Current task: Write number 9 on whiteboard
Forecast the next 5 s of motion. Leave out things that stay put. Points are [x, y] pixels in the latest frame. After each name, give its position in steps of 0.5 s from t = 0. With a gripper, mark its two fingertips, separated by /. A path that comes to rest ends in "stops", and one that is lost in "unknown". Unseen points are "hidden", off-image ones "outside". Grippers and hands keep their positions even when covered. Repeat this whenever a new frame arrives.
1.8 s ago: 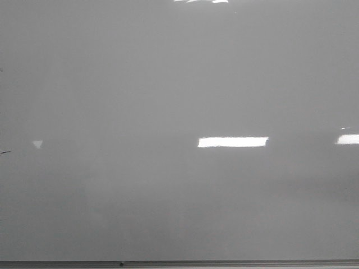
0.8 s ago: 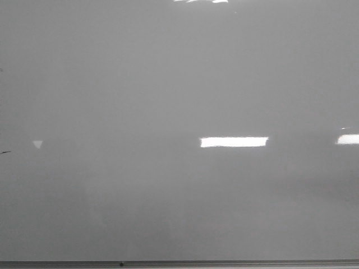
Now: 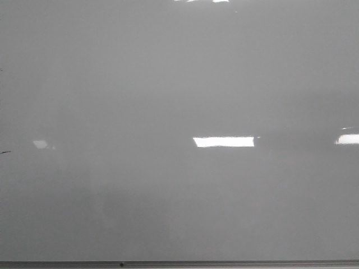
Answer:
whiteboard marker with red attachment: hidden hidden hidden hidden hidden hidden [45, 91] [113, 112] [129, 106] [137, 96] [157, 81]
robot's left gripper: outside outside outside outside outside outside [36, 100]/[38, 102] [83, 120]/[75, 127] [88, 117]/[81, 124] [111, 99]/[106, 106] [127, 40]/[138, 51]
robot's right gripper: outside outside outside outside outside outside outside outside [187, 56]/[204, 52] [177, 75]/[184, 73] [202, 69]/[209, 67]

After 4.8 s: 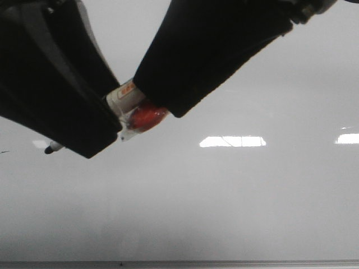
whiteboard marker with red attachment: [141, 91] [179, 67] [207, 47] [201, 43] [194, 39] [170, 42] [122, 54] [74, 66] [50, 66] [54, 61] [21, 37]
robot's left gripper: [130, 76]/[124, 94] outside outside outside outside outside outside outside [56, 56]/[53, 73] [56, 61]/[55, 69] [25, 49]/[28, 53]
robot's right gripper: [175, 71]/[183, 69] [231, 35]/[241, 36] [220, 34]/[230, 34] [164, 46]/[174, 46] [199, 45]/[208, 46] [204, 34]/[214, 35] [195, 130]/[204, 129] [131, 61]/[134, 53] [89, 47]/[92, 38] [82, 42]/[94, 24] outside

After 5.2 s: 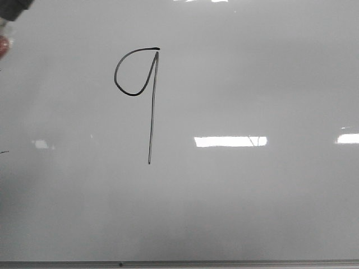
whiteboard marker with red attachment: [0, 27] hidden [0, 89] hidden hidden hidden hidden hidden hidden hidden hidden

